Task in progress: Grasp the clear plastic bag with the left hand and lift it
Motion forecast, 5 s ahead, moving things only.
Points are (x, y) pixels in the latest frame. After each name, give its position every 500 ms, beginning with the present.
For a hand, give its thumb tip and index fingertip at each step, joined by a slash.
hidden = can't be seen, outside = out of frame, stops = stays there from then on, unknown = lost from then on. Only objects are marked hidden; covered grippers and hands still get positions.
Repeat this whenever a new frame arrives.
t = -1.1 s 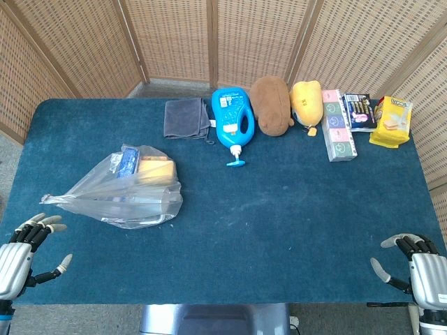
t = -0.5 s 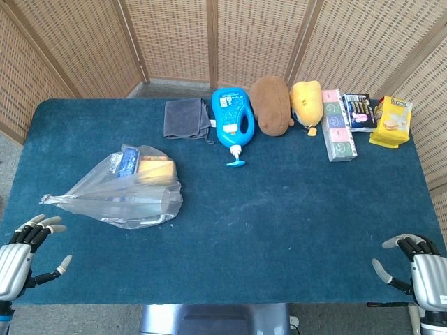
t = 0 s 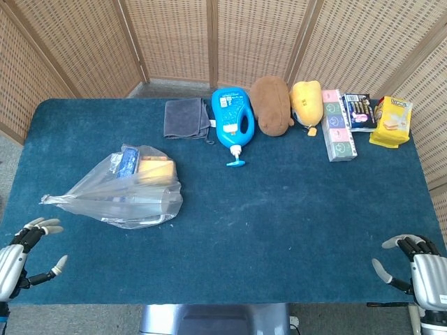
left hand: (66, 256)/(63, 229) (47, 251)/(54, 228) (18, 246)/(38, 225) (3, 238)/(25, 217) (0, 230)/(27, 210) (0, 223)/(38, 206) (6, 217)/(48, 205) (15, 208)/(53, 202) (7, 196)/(46, 190) (4, 186)/(40, 179) (8, 181)/(42, 168)

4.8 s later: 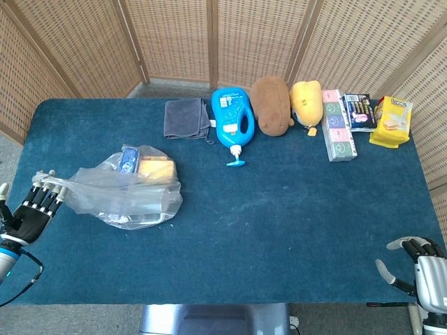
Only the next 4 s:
left hand: (6, 184)/(40, 172) (10, 177)/(45, 163) (22, 167)/(49, 152) (41, 168)/(60, 154) (45, 168)/(58, 157) (45, 169)/(54, 160) (48, 169)/(50, 164) (54, 163)/(53, 160) (62, 140)/(60, 142)

